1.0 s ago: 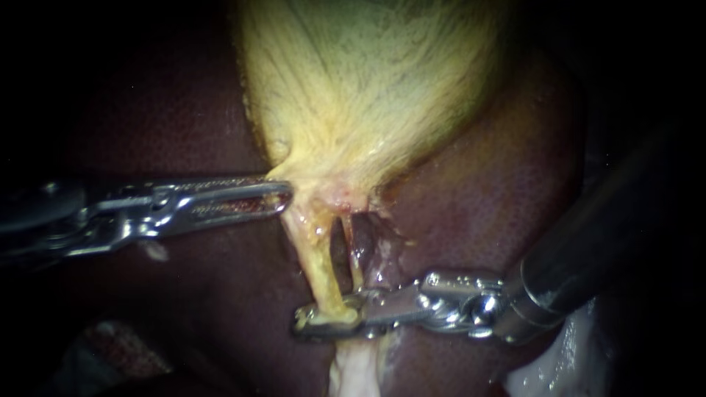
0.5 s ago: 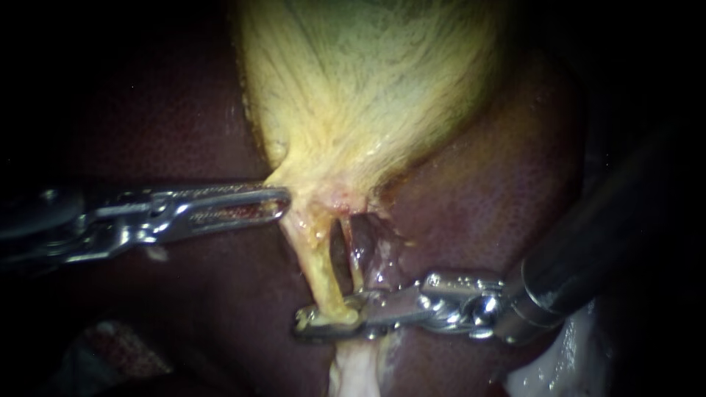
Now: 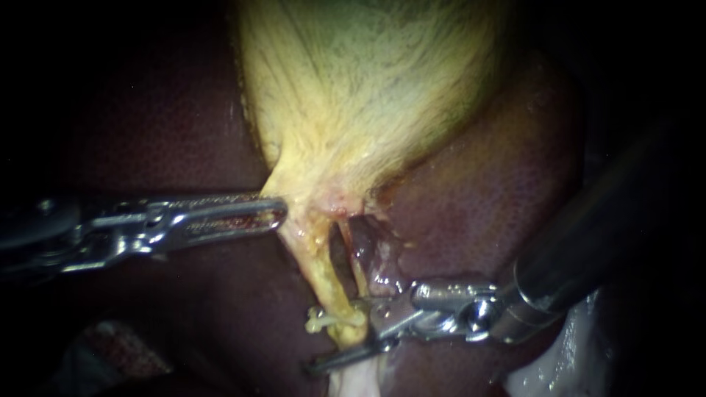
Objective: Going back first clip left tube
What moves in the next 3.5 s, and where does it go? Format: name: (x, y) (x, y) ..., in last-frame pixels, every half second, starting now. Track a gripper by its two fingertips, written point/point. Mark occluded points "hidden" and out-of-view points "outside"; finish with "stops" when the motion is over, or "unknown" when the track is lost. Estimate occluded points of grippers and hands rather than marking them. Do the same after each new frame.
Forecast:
right gripper: (311, 313)/(309, 368) (307, 293)/(304, 354) (303, 283)/(304, 346) (332, 266)/(331, 330) (370, 247)/(363, 313) (399, 227)/(395, 297) (418, 221)/(419, 295) (420, 222)/(422, 297)

